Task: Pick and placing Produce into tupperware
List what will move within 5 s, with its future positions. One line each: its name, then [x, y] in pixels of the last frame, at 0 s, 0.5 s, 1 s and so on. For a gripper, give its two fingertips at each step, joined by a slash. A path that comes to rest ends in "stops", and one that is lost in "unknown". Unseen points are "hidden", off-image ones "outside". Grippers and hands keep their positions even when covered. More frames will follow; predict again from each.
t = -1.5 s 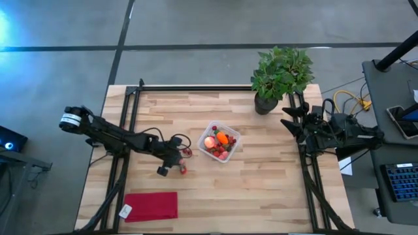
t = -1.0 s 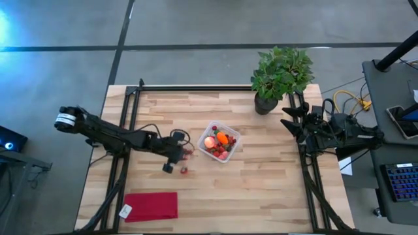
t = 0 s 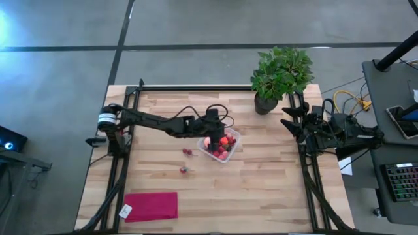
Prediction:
red strawberry with green top: [184, 170] [184, 170] [184, 170] [186, 167] [191, 165] [191, 166] [191, 165] [201, 153] [207, 141] [211, 131] [211, 133]
robot's left gripper: [225, 123]/[226, 131] [203, 133]/[201, 143] [180, 155]/[175, 164] [186, 160]/[184, 170] [190, 162]/[189, 171] [194, 160]/[195, 169] [196, 159]/[197, 166] [201, 152]/[202, 158] [214, 129]/[214, 135] [197, 130]/[196, 141] [187, 146]/[184, 156]

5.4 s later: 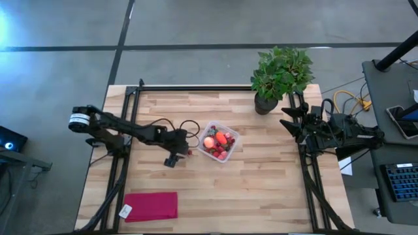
dark red cherry: hidden hidden [192, 137] [217, 131] [219, 131] stops
dark red cherry: [189, 152] [190, 152] [190, 152] [189, 153] [189, 153] [189, 153] [189, 153] hidden hidden hidden [202, 147]
robot's left gripper: [188, 149]/[185, 157] [188, 150]/[187, 153] [196, 135]/[196, 138] [216, 129]/[216, 135] [194, 141]/[191, 150] [195, 147]/[192, 156] [193, 148]/[191, 156] [192, 150]/[191, 153] [202, 135]/[201, 138] [212, 128]/[211, 136] [186, 112]/[187, 122]

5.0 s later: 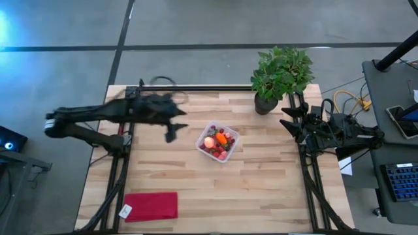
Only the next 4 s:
robot's left gripper: [186, 112]/[187, 122] [161, 119]/[163, 127] [151, 123]/[150, 131] [156, 130]/[157, 137] [162, 136]/[164, 143] stops

